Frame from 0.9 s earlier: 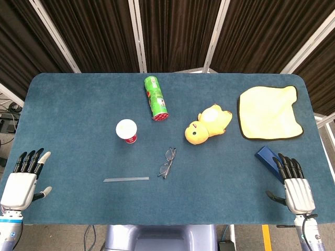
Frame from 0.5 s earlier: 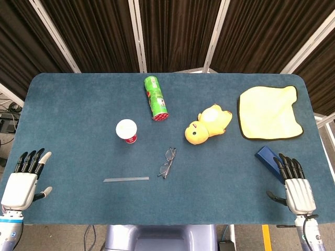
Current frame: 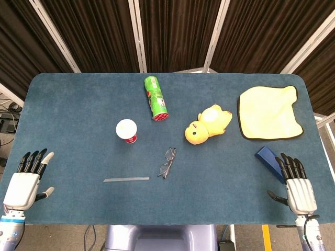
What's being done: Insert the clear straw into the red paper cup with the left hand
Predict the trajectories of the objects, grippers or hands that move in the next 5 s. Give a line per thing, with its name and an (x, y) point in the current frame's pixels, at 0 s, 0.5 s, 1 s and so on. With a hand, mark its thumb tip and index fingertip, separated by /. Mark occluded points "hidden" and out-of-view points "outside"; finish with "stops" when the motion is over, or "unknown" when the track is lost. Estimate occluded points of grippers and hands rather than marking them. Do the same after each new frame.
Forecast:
clear straw: (126, 179) (126, 179) (126, 179) (126, 179) (127, 179) (127, 178) (126, 176) (122, 169) (125, 163) (128, 150) (125, 131)
left robot hand: (53, 188)/(53, 153) (73, 185)/(73, 164) (95, 183)/(97, 171) (117, 183)/(120, 172) (127, 182)/(130, 173) (129, 181)/(132, 175) (128, 178)/(130, 175) (125, 171)/(126, 168) (128, 165)/(129, 161) (131, 152)/(131, 147) (126, 133)/(126, 129)
right robot hand: (268, 191)/(276, 157) (269, 191)/(277, 157) (269, 190)/(279, 156) (270, 190)/(281, 156) stops

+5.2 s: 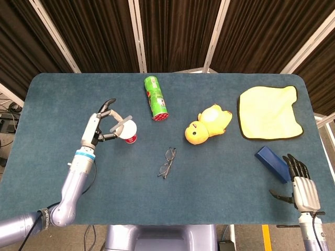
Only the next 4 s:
clear straw: (121, 124) (118, 116) (120, 114) (123, 115) (124, 117) (125, 120) (123, 126) (121, 131) (121, 131)
left robot hand: (122, 125)/(122, 121) (120, 118)/(119, 114) (122, 116)/(120, 112) (125, 118)/(124, 113) (126, 119)/(125, 115) (126, 122)/(125, 117) (125, 125)/(124, 116) (115, 132)/(115, 116) (103, 141)/(103, 120)

